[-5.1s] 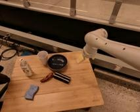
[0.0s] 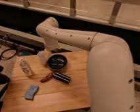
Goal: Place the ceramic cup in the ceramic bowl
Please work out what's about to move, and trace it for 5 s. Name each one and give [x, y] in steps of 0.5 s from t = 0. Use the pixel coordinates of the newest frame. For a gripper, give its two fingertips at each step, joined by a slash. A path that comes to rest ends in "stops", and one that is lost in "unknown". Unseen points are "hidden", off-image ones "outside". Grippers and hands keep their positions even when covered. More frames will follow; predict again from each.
robot's right gripper: [48, 60]/[59, 51] [42, 59]/[52, 49] [39, 58]/[49, 48] [40, 59]/[49, 49] [39, 61]/[48, 51] [38, 62]/[47, 52] [39, 59]/[49, 49] [40, 55]/[51, 48] [39, 57]/[50, 50] [37, 59]/[48, 52] [37, 59]/[47, 52]

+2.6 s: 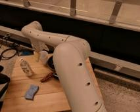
robot's right gripper: [38, 63]/[47, 53] [39, 57]/[50, 48] [40, 55]/[51, 49] [39, 57]/[50, 50] [38, 59]/[48, 52] [37, 59]/[48, 52] [39, 52]/[50, 46] [42, 51]/[54, 46] [44, 55]/[56, 50] [43, 56]/[54, 51] [44, 57]/[52, 53]

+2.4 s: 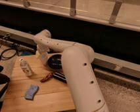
white cup: [44, 58] [44, 58] [44, 58] [44, 57] [45, 57] [45, 57] [45, 57] [46, 57] stops
black ceramic bowl: [58, 63] [58, 63] [58, 63] [59, 63] [59, 63] [60, 63] [60, 63] [61, 63] [61, 63] stops
robot's right gripper: [37, 59]/[47, 52] [38, 54]/[50, 47] [41, 51]/[53, 45] [44, 54]/[56, 49] [44, 55]/[55, 51] [44, 57]/[53, 53] [46, 56]/[49, 55] [47, 56]/[48, 55] [48, 55]/[49, 55] [49, 55]/[50, 55] [51, 55]/[52, 55]

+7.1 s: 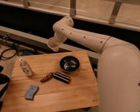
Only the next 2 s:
white cup: [53, 44] [62, 46] [64, 50] [64, 53] [65, 55]
robot's right gripper: [57, 45]/[59, 45] [66, 47]/[68, 47] [67, 51]/[69, 50] [68, 53]/[69, 53] [68, 55]/[69, 55]

